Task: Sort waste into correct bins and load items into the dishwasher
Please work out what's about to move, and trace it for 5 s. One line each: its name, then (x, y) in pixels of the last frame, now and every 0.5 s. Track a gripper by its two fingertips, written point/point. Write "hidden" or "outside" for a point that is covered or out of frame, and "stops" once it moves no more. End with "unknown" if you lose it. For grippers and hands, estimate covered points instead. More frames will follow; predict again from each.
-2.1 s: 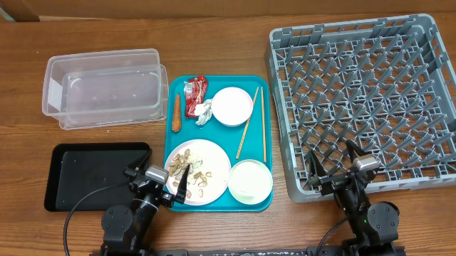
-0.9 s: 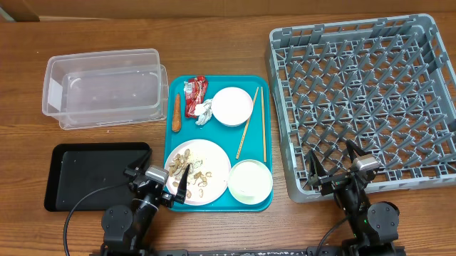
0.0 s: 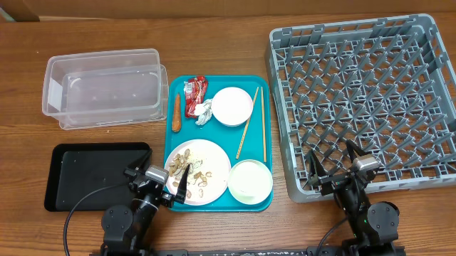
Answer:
white cup: (250, 181) (250, 181) (250, 181) (250, 181) (250, 181) (250, 181) (250, 181) (250, 181) (250, 181) (250, 181) (245, 141)
robot's left gripper: (152, 151)/(188, 165) (148, 150)/(184, 163) (141, 150)/(179, 161) (157, 145)/(193, 164) (143, 130)/(186, 154) (165, 107)/(199, 123) (191, 135)/(219, 144) (219, 163)/(244, 174) (233, 165)/(250, 174) (239, 173)/(240, 173) (234, 130)/(234, 130)
robot's right gripper: (311, 150)/(347, 141) (311, 150)/(347, 141) (311, 150)/(347, 141) (305, 152)/(340, 135) (314, 142)/(351, 130) (290, 114)/(322, 109) (267, 138)/(299, 133) (307, 110)/(341, 125) (309, 115)/(342, 131) (309, 115)/(342, 131) (306, 115)/(338, 128)

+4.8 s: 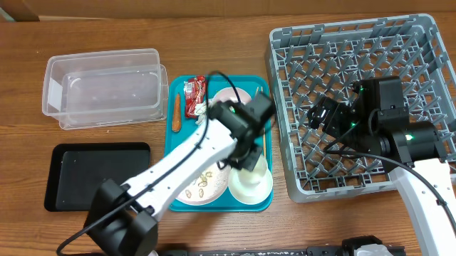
white cup: (252, 169) (238, 109) (245, 96) (250, 97) (253, 98) (251, 101) (283, 93) (331, 107) (338, 136) (338, 147) (333, 146)
robot's left gripper: (238, 160)/(238, 160) (222, 106)/(222, 106) (231, 97)/(232, 97) (234, 98)/(234, 98) (241, 102)/(241, 102) (241, 101)/(241, 101) (233, 110)/(245, 100) (222, 119)/(241, 110) (218, 119)/(240, 111) (216, 120)/(239, 112) (207, 129)/(233, 127)
robot's right gripper: (309, 115)/(342, 131) (282, 121)/(306, 121) (256, 121)/(264, 106) (253, 113)/(266, 98) (250, 112)/(263, 93) (254, 110)/(259, 94) (271, 103)/(278, 93) (346, 108)/(361, 118) (338, 138)/(359, 148) (333, 145)/(357, 157) (332, 103)/(360, 116)

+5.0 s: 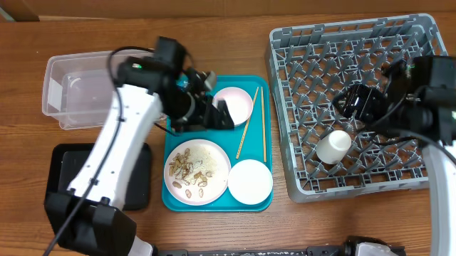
white bowl: (250, 182) (250, 182) (250, 182) (250, 182) (250, 182) (249, 183) (250, 161) (283, 110) (335, 54) (347, 56) (346, 61)
robot's left gripper: (207, 129)/(233, 127) (212, 167)/(232, 173) (117, 119)/(162, 104) (77, 137)/(122, 113) stops
robot's right gripper: (332, 103)/(360, 116) (323, 109)/(347, 118) (265, 163)/(292, 155) (255, 184)/(279, 174) (256, 179)/(271, 173) (259, 176)/(269, 172) (268, 172)/(268, 172) (318, 108)/(318, 108) (362, 54)/(362, 54) (358, 63)/(358, 63) (355, 69)/(355, 69)

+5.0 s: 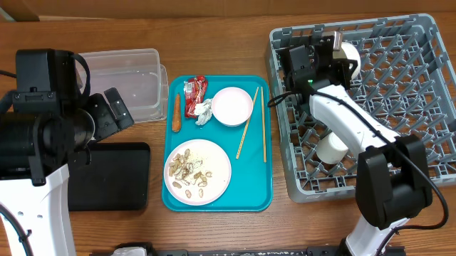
white bowl: (346, 61) (341, 66) (322, 74) (314, 81) stops
pink bowl: (232, 107) (232, 107) (232, 107) (232, 107) (232, 107) (229, 112) (251, 107) (311, 86) (371, 65) (400, 56) (397, 62)
crumpled white napkin: (204, 112) (204, 112) (204, 112) (204, 112) (204, 112) (200, 111) (196, 111) stops
robot's right gripper: (355, 69)/(355, 69) (348, 73)/(348, 73) (314, 89)/(336, 79) (256, 87)/(286, 77) (245, 114)/(262, 119) (241, 123)/(249, 126) (257, 113)/(257, 113) (352, 51)/(352, 51) (428, 63)/(428, 63) (402, 70)/(402, 70) (405, 65)/(405, 65)

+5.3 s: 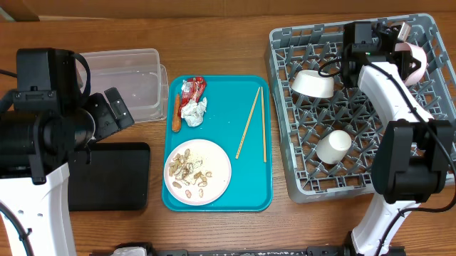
pink bowl: (410, 63) (393, 63) (365, 70) stops
wooden chopstick: (247, 123) (247, 123) (247, 123) (247, 123) (247, 123) (248, 124) (249, 127) (250, 101) (273, 93) (287, 100) (286, 102)
robot's right gripper: (418, 69)/(418, 69) (395, 68)/(400, 67) (334, 68)/(360, 59) (298, 77)/(333, 69) (238, 124)/(255, 120) (237, 130)/(252, 131) (248, 137)/(248, 137) (247, 118)/(247, 118) (284, 102)/(284, 102) (288, 113)/(298, 110) (244, 124)/(258, 118)

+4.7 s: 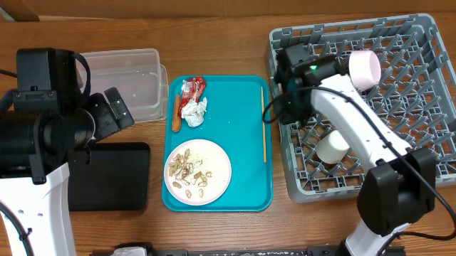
wooden chopstick: (264, 124) (264, 124) (264, 124) (255, 129) (244, 87) (290, 66) (288, 90) (286, 97) stops
robot's right gripper: (283, 120)/(294, 116) (241, 127)/(256, 122) (255, 141)/(269, 138) (262, 148)/(262, 148) (254, 104)/(254, 104) (298, 94)/(298, 94) (292, 112)/(305, 108) (278, 99)/(294, 95) (292, 95)/(314, 90) (335, 104)/(385, 98) (325, 115)/(372, 107)

